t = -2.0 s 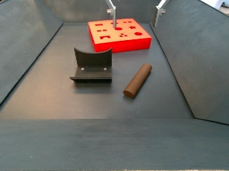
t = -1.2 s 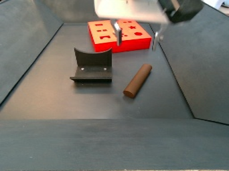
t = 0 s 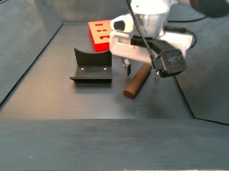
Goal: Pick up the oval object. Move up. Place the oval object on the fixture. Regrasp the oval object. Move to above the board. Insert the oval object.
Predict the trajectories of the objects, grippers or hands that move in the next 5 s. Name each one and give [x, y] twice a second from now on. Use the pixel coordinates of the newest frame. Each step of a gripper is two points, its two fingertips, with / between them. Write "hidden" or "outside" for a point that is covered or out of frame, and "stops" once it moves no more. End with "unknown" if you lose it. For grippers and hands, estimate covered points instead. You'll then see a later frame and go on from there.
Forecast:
brown oval peg: [138, 81] [138, 81] [138, 81] [138, 81] [138, 81] [140, 81] [142, 82] [143, 76] [143, 64] [145, 50] [148, 29]
gripper: [129, 75]/[154, 82] [131, 77]/[155, 84] [133, 76]/[157, 84] [133, 77]/[157, 85] [140, 79]/[150, 83] [140, 78]/[150, 82] [139, 78]/[150, 82] [139, 73]/[150, 77] [140, 61]/[152, 65] [142, 46]/[155, 50] [146, 27]/[161, 31]

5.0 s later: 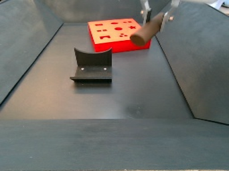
brown oval peg: [148, 29] [137, 15] [125, 4] [109, 1] [102, 14] [95, 20] [93, 30] [94, 45] [94, 53] stops
gripper: [146, 27]/[161, 31] [132, 12]/[147, 15] outside/[134, 3] outside [97, 14]/[111, 16] [87, 16]/[100, 17] [85, 16]/[99, 16] [87, 36]/[100, 35] [87, 51]/[98, 51] [82, 52]/[103, 51] [76, 39]/[103, 38]

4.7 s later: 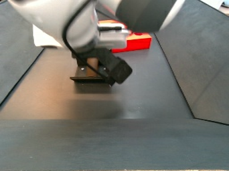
gripper: [79, 49]/[104, 49] [75, 31]/[103, 29] [80, 21]/[109, 19] [95, 20]/[125, 19] [114, 29]/[142, 30] [118, 36]/[140, 39] [119, 38]/[139, 41] [121, 40]/[135, 40] [123, 42]/[131, 36] [128, 44]/[128, 34] [129, 44]/[129, 34]

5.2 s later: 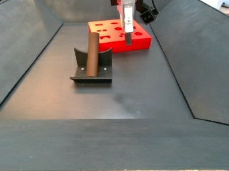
brown oval peg: [93, 54] [93, 54] [93, 54] [93, 54] [91, 52] [92, 33] [94, 12] [94, 4] [117, 0] hidden hidden
gripper: [129, 44]/[130, 34] [122, 43]/[124, 33] [110, 43]/[110, 33] [101, 44]/[99, 33] [95, 41]/[93, 37] [99, 22]/[97, 15] outside outside outside outside outside

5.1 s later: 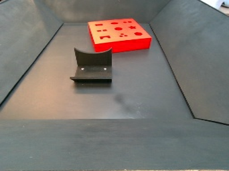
brown oval peg: hidden hidden hidden hidden [127, 0] [127, 1] [125, 3] [123, 6] [117, 5] [115, 6] [113, 7]

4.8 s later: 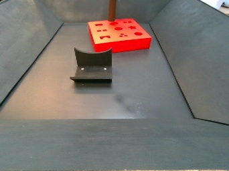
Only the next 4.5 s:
brown oval peg: [112, 6] [113, 7] [114, 8] [115, 9] [115, 9] [116, 9] [116, 9] [117, 9] stops

